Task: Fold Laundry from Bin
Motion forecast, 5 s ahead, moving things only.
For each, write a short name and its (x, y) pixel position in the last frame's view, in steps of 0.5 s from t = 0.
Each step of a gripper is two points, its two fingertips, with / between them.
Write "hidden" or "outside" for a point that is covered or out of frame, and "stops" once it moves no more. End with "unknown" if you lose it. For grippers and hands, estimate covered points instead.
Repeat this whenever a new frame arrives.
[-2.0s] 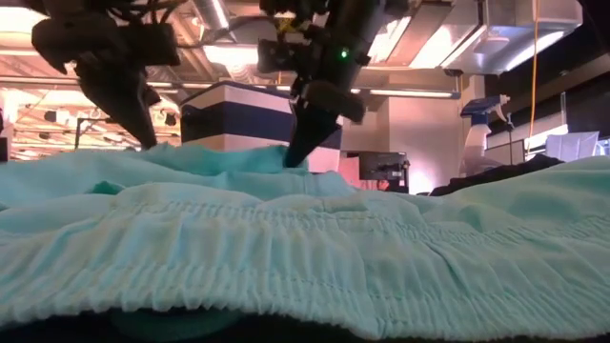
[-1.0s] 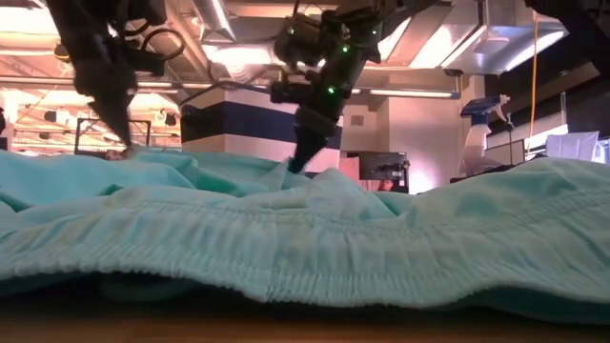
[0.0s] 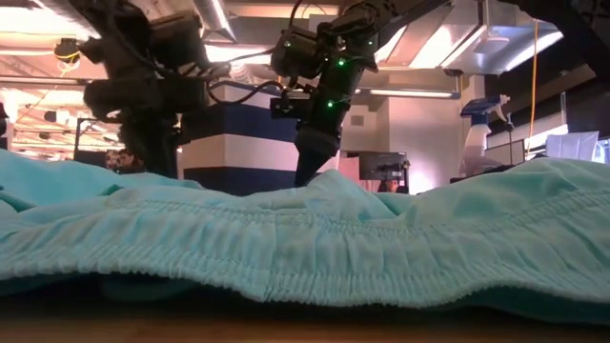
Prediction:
turquoise shorts: (300, 236) (300, 236) (300, 236) (300, 236) (300, 236) (300, 236) (301, 235) (304, 228) (307, 227) stops
robot's left gripper: (175, 186)/(169, 184) (175, 217)/(168, 213) (187, 185)/(187, 185) (209, 173)/(204, 171) (204, 212)/(190, 202) (200, 211)/(199, 210) (199, 181)/(199, 181) (180, 183)/(180, 183) (150, 188)/(150, 188) (173, 172)/(173, 173) (170, 157)/(162, 154)
robot's right gripper: (297, 177)/(298, 173) (297, 178)/(298, 173) (297, 177)/(298, 173) (293, 176)/(294, 172) (294, 177)/(294, 173) (294, 177)/(294, 173) (295, 177)/(296, 173) (300, 179)/(300, 175) (301, 180)/(301, 176) (310, 183)/(310, 179) (335, 166)/(332, 161)

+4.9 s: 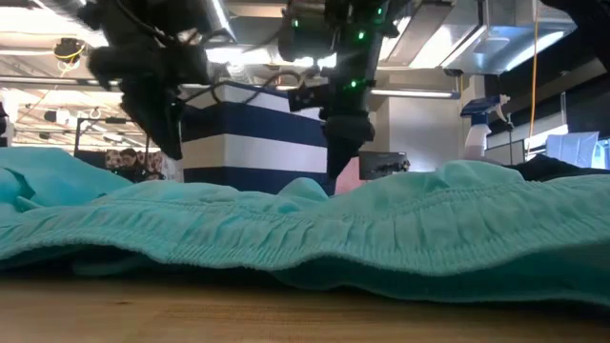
turquoise shorts: (310, 228) (310, 228) (295, 232) (248, 229) (186, 221) (178, 219) (172, 225) (174, 225) (187, 229) (192, 233) (198, 237)
robot's left gripper: (180, 157)/(174, 154) (128, 146)/(115, 143) (41, 228)/(19, 234) (46, 181)/(40, 190) (175, 92)/(165, 87) (134, 244)/(109, 251) outside (104, 118)/(86, 113) (39, 241)/outside (2, 254)/outside (171, 167)/(150, 166)
robot's right gripper: (331, 169)/(330, 164) (335, 160)/(331, 155) (375, 223)/(369, 217) (332, 200)/(324, 203) (306, 114)/(305, 118) (381, 173)/(383, 172) (401, 183)/(400, 184) (377, 207)/(374, 206) (462, 232)/(450, 230) (477, 192)/(463, 194) (378, 160)/(377, 161)

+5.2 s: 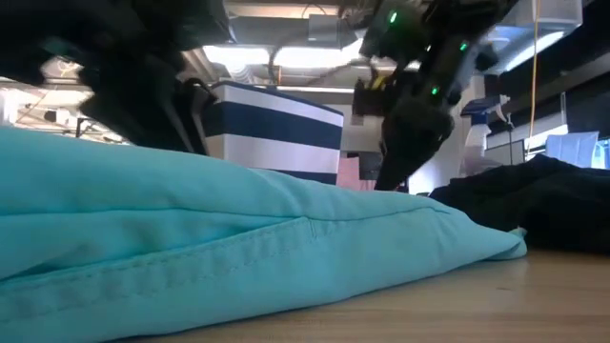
turquoise shorts: (200, 238) (194, 236) (188, 234) stops
robot's left gripper: (204, 173)/(191, 173) (219, 170)/(208, 168) (219, 169)/(208, 168) (230, 166)/(223, 167) (235, 175)/(232, 176) (175, 59)/(148, 46) outside outside outside outside outside
robot's right gripper: (374, 189)/(373, 189) (366, 226)/(362, 229) (355, 201)/(355, 201) (396, 177)/(396, 177) (419, 183)/(418, 183) (426, 183)/(419, 182) (473, 124)/(445, 130) (515, 128)/(472, 130) (548, 197)/(488, 187) (492, 179)/(416, 154) (498, 250)/(426, 209)

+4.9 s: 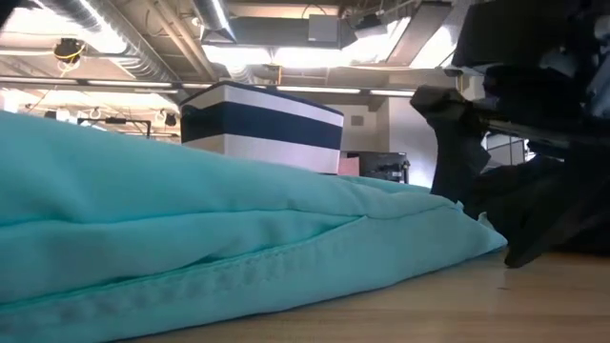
turquoise shorts: (191, 230) (195, 240) (200, 236) (199, 220) (225, 163) (254, 124) (233, 136) (201, 154) (167, 173) (167, 215) (167, 215)
robot's right gripper: (501, 244)/(428, 205) (471, 236)/(410, 196) (458, 241)/(409, 203) (441, 214)/(434, 209) (448, 104)/(448, 104) outside outside (332, 23)/(332, 23) (311, 94)/(311, 94) (310, 104)/(307, 102) (311, 100)/(304, 97)

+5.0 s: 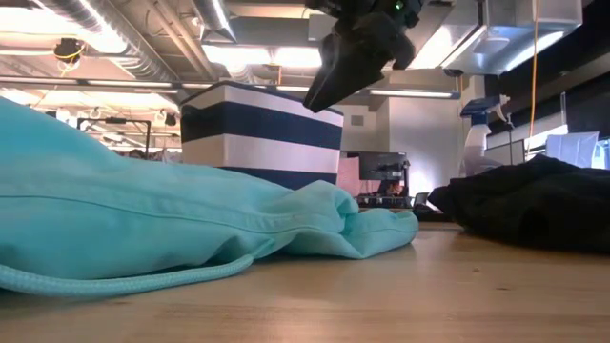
turquoise shorts: (167, 215) (167, 215) (167, 214) (167, 213) (168, 217) (151, 225) (129, 219) (129, 219) (132, 220) (187, 214) (210, 212)
robot's left gripper: outside outside outside outside outside outside (175, 145)/(144, 143) (38, 29)/outside outside (148, 144)/(115, 148) outside
robot's right gripper: (311, 100)/(304, 97) (290, 105)/(277, 107) (250, 179)/(249, 178) (259, 151)/(259, 151) (322, 171)/(321, 170) (353, 226)/(353, 226) (323, 194)/(323, 194) (310, 130)/(310, 130) (315, 219)/(315, 219) (320, 214)/(320, 214) (327, 126)/(327, 126)

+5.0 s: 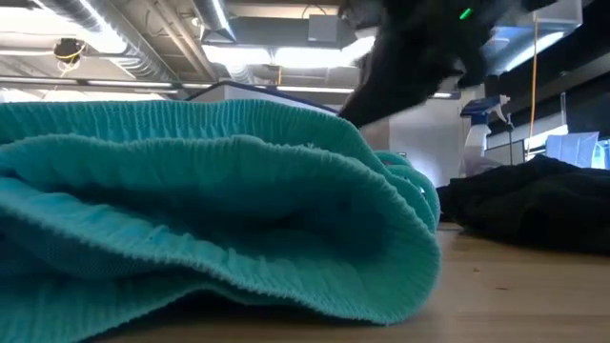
turquoise shorts: (210, 212) (210, 212) (210, 212) (210, 216) (209, 219) (203, 208) (195, 188) (195, 174) (195, 160) (189, 159) (189, 162)
robot's left gripper: outside outside (202, 90)/(183, 59) (232, 77)/(226, 58) (230, 127)/(231, 128) (271, 137)/(276, 147) (302, 156)/(302, 156) (306, 123)/(306, 123) (325, 77)/(325, 77) (312, 82)/(312, 82) (312, 82)/(312, 82)
robot's right gripper: (327, 126)/(327, 126) (328, 56)/(318, 63) (379, 75)/(329, 79) (337, 114)/(312, 93) (334, 108)/(312, 93) (350, 104)/(322, 96) (360, 108)/(361, 91) (393, 140)/(384, 118) (356, 137)/(369, 110) (327, 139)/(346, 116) (313, 125)/(323, 114)

